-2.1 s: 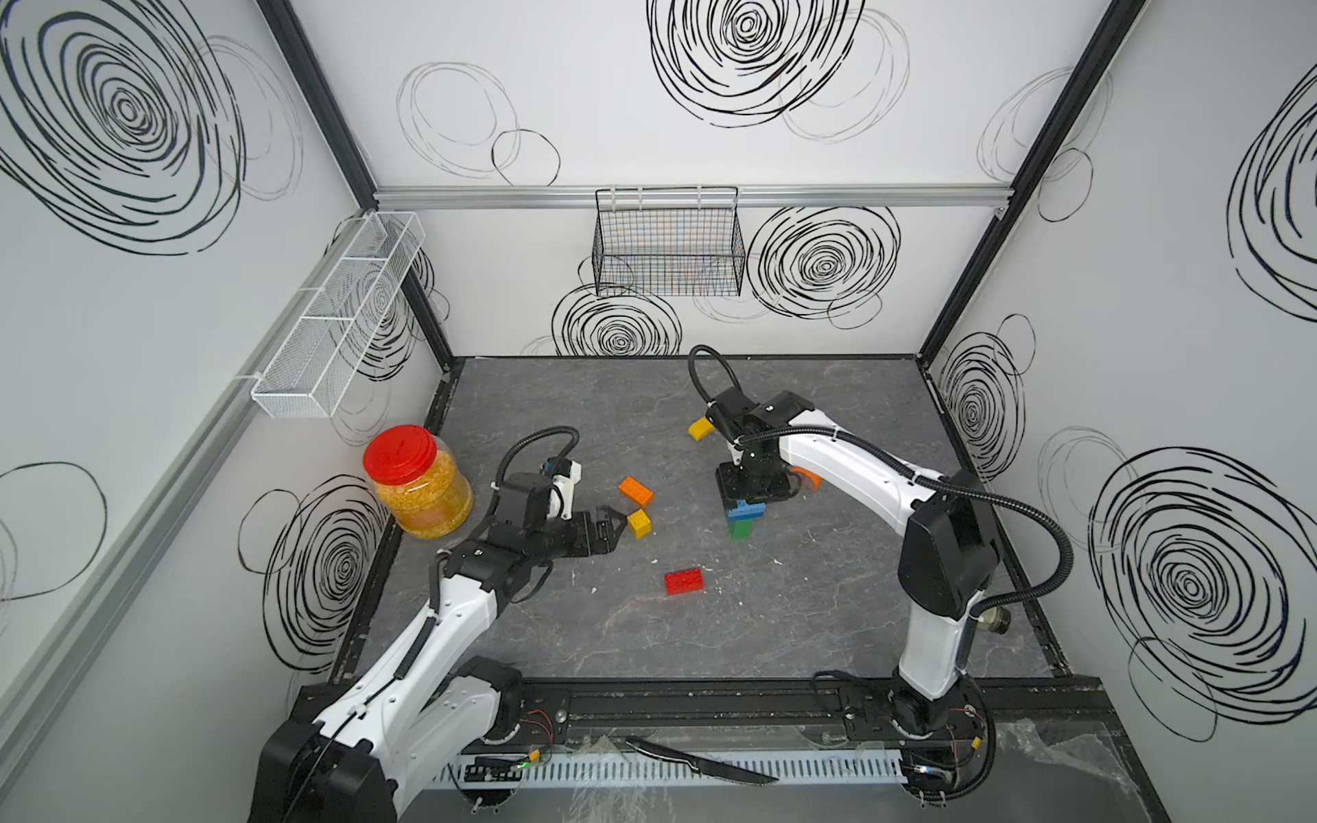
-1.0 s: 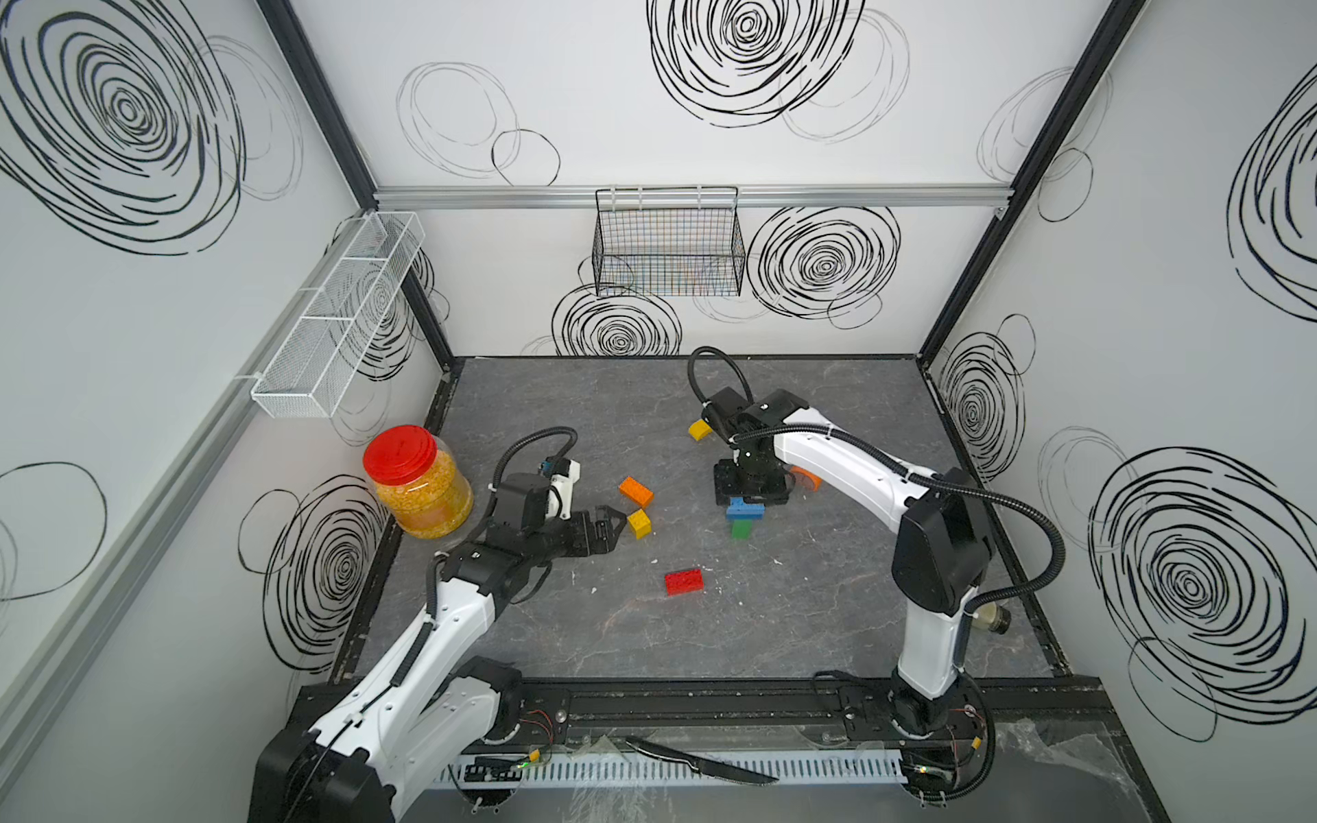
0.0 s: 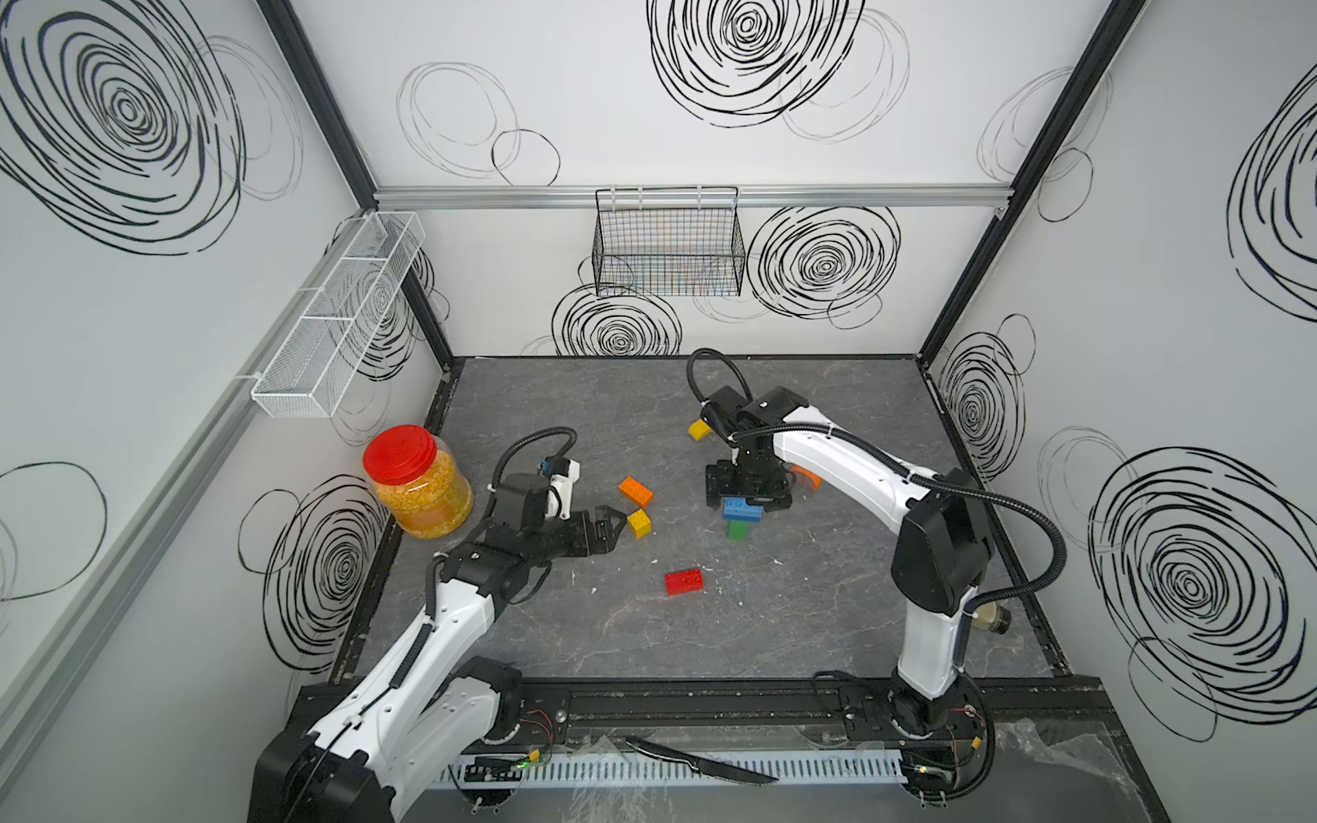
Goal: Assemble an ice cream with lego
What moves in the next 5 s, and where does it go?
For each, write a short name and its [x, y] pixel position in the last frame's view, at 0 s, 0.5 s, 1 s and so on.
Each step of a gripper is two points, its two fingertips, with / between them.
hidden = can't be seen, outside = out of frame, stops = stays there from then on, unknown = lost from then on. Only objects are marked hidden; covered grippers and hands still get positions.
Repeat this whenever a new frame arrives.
orange rounded lego brick: [807, 473] [807, 473] [807, 473] [804, 476] [800, 479] [798, 480] [798, 481] [792, 474] [768, 463] [750, 474] [746, 480]
right gripper: [712, 504]/[776, 508] [763, 463]/[823, 467] [792, 445]/[846, 454] [775, 463]/[828, 470] [771, 475]/[817, 477] [781, 474]/[812, 473] [784, 476]/[810, 473] [781, 471]/[805, 466] [763, 462]/[783, 466] [751, 471]/[763, 484] [751, 476]/[756, 491]

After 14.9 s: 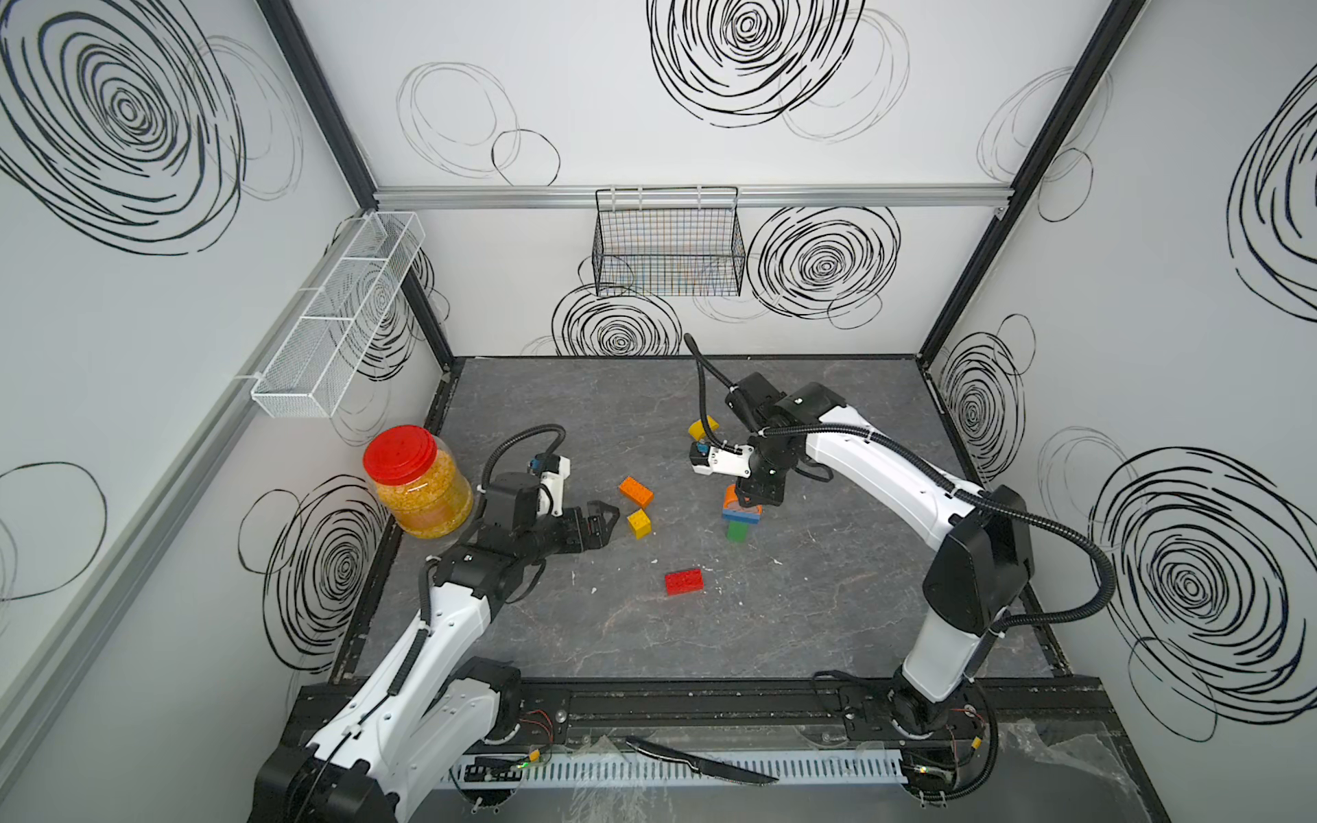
right gripper: [745, 490]/[745, 506] [745, 490]/[746, 511] [745, 492]/[747, 518] [747, 490]/[747, 516] [759, 486]/[757, 512] [762, 484]/[759, 510] [754, 499]/[762, 515] [738, 524]/[770, 523] stops

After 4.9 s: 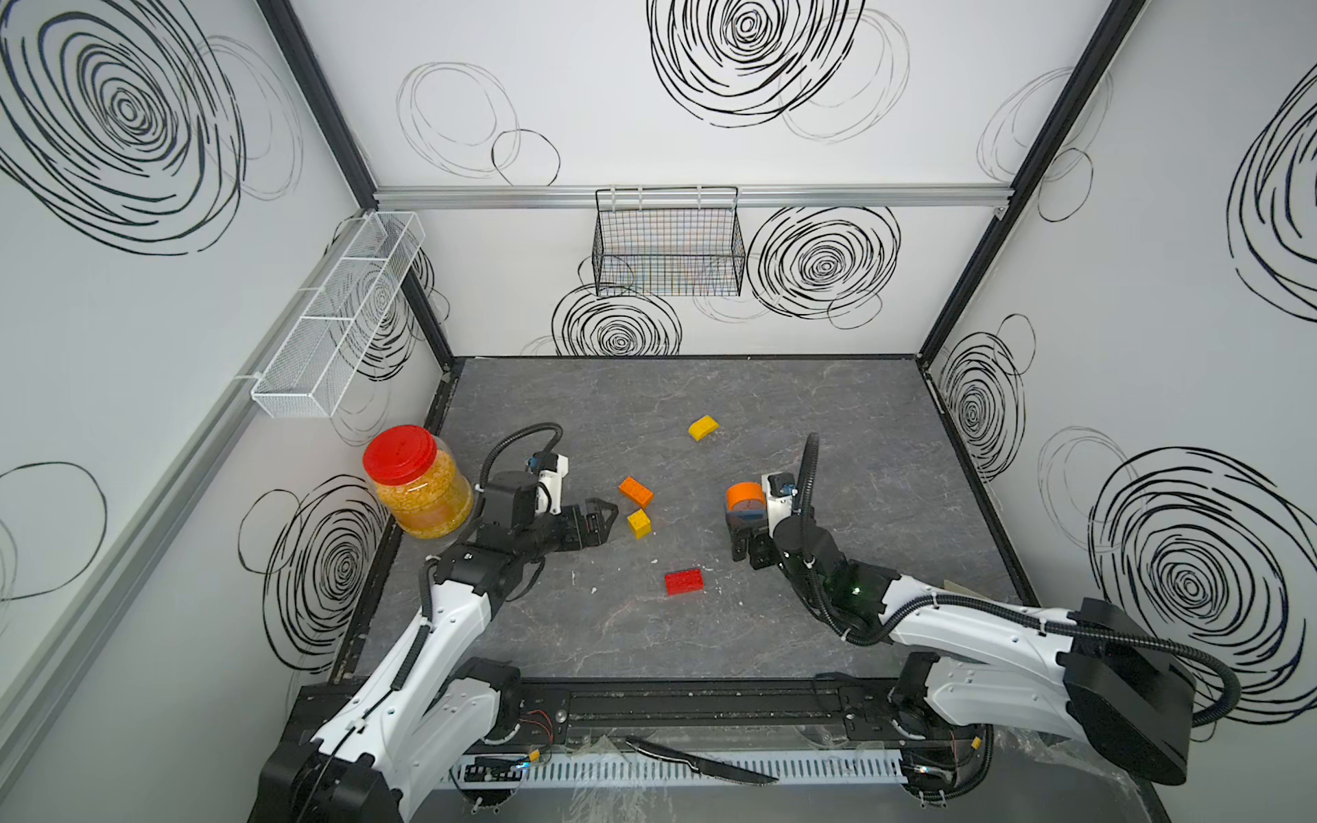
light blue lego brick: [747, 504] [746, 504] [746, 504] [747, 502] [757, 484] [800, 479] [811, 523] [808, 539] [804, 550] stops
orange rounded lego brick: [745, 494] [745, 494] [746, 493] [747, 492] [755, 471] [800, 467] [811, 510] [808, 528] [804, 538] [798, 545] [795, 543]
green and dark blue lego stack: [743, 518] [743, 518] hidden hidden hidden [798, 512] [813, 553] [813, 572] [810, 583] stops
right gripper: [728, 521]/[770, 521] [728, 516]/[765, 516] [728, 512]/[761, 512] [733, 510]/[759, 510] [741, 490]/[770, 490] [784, 484]/[815, 486] [792, 512]/[829, 512] [789, 530]/[829, 526] [783, 542]/[826, 536] [777, 549]/[821, 543] [774, 549]/[819, 541]

